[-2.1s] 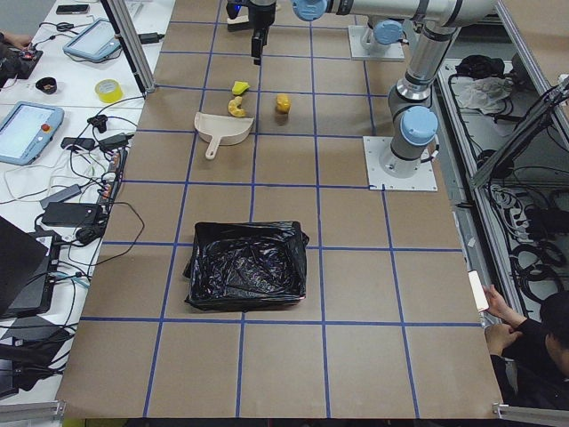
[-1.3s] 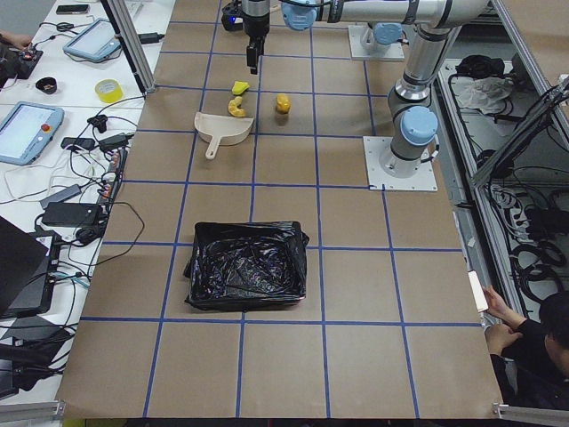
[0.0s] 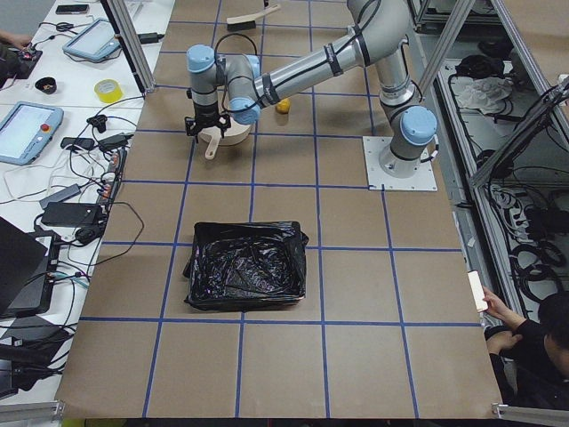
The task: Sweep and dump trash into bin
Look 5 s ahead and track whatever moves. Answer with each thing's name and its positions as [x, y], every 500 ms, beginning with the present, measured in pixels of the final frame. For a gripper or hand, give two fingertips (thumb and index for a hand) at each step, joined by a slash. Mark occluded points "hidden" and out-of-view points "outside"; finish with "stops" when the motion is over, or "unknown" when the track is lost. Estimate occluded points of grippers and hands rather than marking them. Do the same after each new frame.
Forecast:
hand brush with black bristles: [249, 20] [250, 21] [251, 23] [252, 26] [252, 31] [252, 36] [254, 57] [252, 77] hidden hidden [248, 79]
hand (of person with phone) on the left: [522, 336]/[511, 333] [524, 338]/[512, 334] [526, 339]/[513, 335] [527, 339]/[514, 338] [528, 337]/[515, 344] [528, 335]/[517, 350] [524, 338]/[518, 350] [524, 340]/[519, 350] [526, 343]/[520, 352] stops
robot's left gripper: [199, 142]/[222, 137] [202, 147]/[225, 145] [203, 151]/[224, 150] [209, 152]/[220, 151] [211, 151]/[220, 150] [218, 152]/[226, 151] [219, 154]/[227, 153] stops
robot's right gripper: [266, 10]/[254, 1] [273, 20]/[262, 13] [273, 19]/[266, 14] [271, 16]/[268, 14] [269, 16]/[266, 13] [276, 36]/[274, 32] [277, 67]/[277, 63] [268, 87]/[269, 83] [255, 111]/[256, 107] [259, 120]/[260, 116] [267, 96]/[268, 92]

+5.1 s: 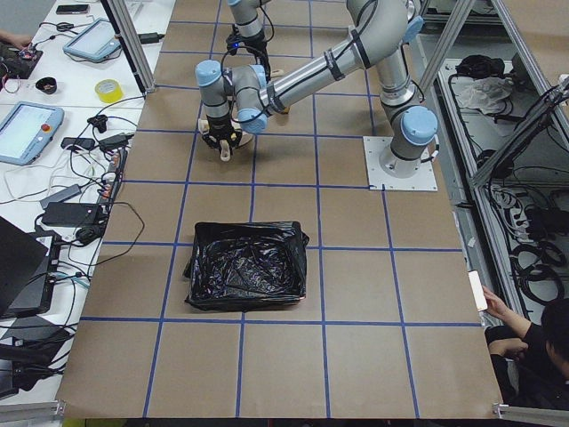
beige dustpan: [226, 133] [245, 134] [263, 134] [273, 134] [271, 135] [264, 135] [256, 135] [247, 134] [235, 137] [231, 154] [244, 193]
hand brush with black bristles: [248, 79] [270, 76] [292, 73] [303, 72] hidden hidden hidden [257, 47] [253, 30] [248, 16] [247, 16]
curved croissant piece: hidden hidden hidden [261, 129] [259, 130] [253, 131] [244, 130] [235, 130] [223, 139] [219, 161] [232, 199]
yellow sponge piece: [231, 134] [250, 135] [268, 135] [277, 135] [275, 136] [268, 136] [259, 137] [249, 139] [240, 146] [241, 165] [256, 200]
orange-yellow potato-like lump: [283, 104] [283, 104] [283, 104] [284, 107] [284, 116] [279, 125] hidden hidden hidden [238, 146] [252, 181]
robot's left gripper: [223, 155]/[231, 154] [236, 155]/[245, 155] [265, 156]/[273, 155] [272, 155]/[281, 154] [269, 155]/[277, 154] [264, 156]/[272, 155] [262, 160]/[270, 159] [257, 162]/[266, 160] [254, 171]/[262, 167] [254, 194]/[263, 188] [279, 241]/[286, 233]
robot's right gripper: [268, 85]/[269, 81] [293, 56]/[294, 51] [321, 68]/[322, 64] [328, 92]/[329, 87] [316, 111]/[317, 107] [309, 117]/[310, 113] [298, 97]/[299, 93] [285, 60]/[286, 55] [274, 29]/[274, 25] [272, 14]/[272, 10] [267, 11]/[267, 8]

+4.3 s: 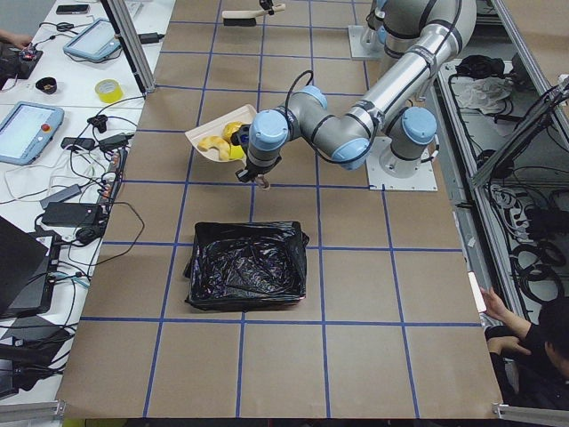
beige dustpan: [227, 140] [239, 178] [251, 216] [263, 255] [261, 265] [258, 274] [251, 273] [251, 266] [252, 260] [238, 249] [224, 238]
curved croissant piece: [214, 146] [227, 185] [240, 223] [254, 262] [253, 258] [251, 252] [250, 248] hidden hidden hidden [250, 248]
yellow sponge piece: [236, 152] [250, 187] [265, 221] [280, 256] [275, 260] [269, 263] [260, 261] hidden hidden hidden [256, 273]
orange-yellow potato-like lump: [233, 133] [247, 168] [261, 203] [275, 238] hidden hidden [280, 276] stops
robot's left gripper: [252, 182]/[260, 177] [268, 223]/[276, 216] [291, 264]/[298, 255] [312, 288]/[320, 279] [299, 291]/[310, 283] [289, 294]/[301, 288] [267, 283]/[281, 281] [262, 271]/[277, 271] [252, 256]/[267, 257] [246, 252]/[260, 253] [225, 241]/[240, 245]
robot's right gripper: [272, 17]/[272, 13] [269, 12]/[270, 8] [266, 14]/[266, 11] [265, 17]/[265, 14] [266, 20]/[266, 17] [266, 21]/[266, 15] [264, 20]/[264, 11] outside outside outside outside

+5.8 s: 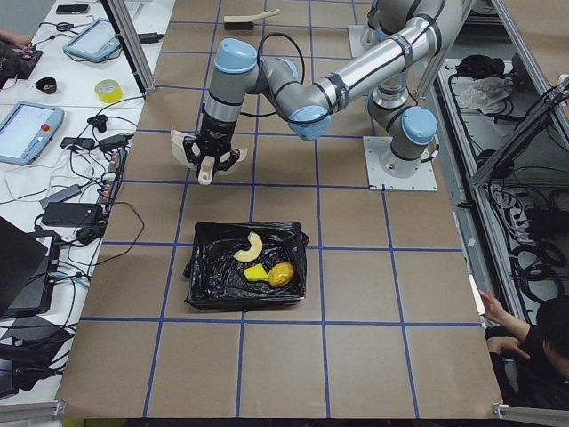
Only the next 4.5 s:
beige dustpan: [207, 154] [209, 138] [211, 128] [215, 129] [220, 130] stops
second person's hand: [25, 46]/[32, 43] [25, 46]/[32, 43] [24, 46]/[31, 43] [20, 46]/[29, 43] [17, 46]/[26, 43] outside outside outside outside [10, 34]/[20, 30]
robot's left gripper: [199, 179]/[211, 182] [206, 159]/[217, 158] [211, 154]/[220, 153] [213, 154]/[222, 154] [214, 156]/[222, 156] [213, 153]/[227, 153] [214, 129]/[238, 127] [222, 92]/[246, 86] [240, 74]/[259, 61] [266, 67]/[274, 49]

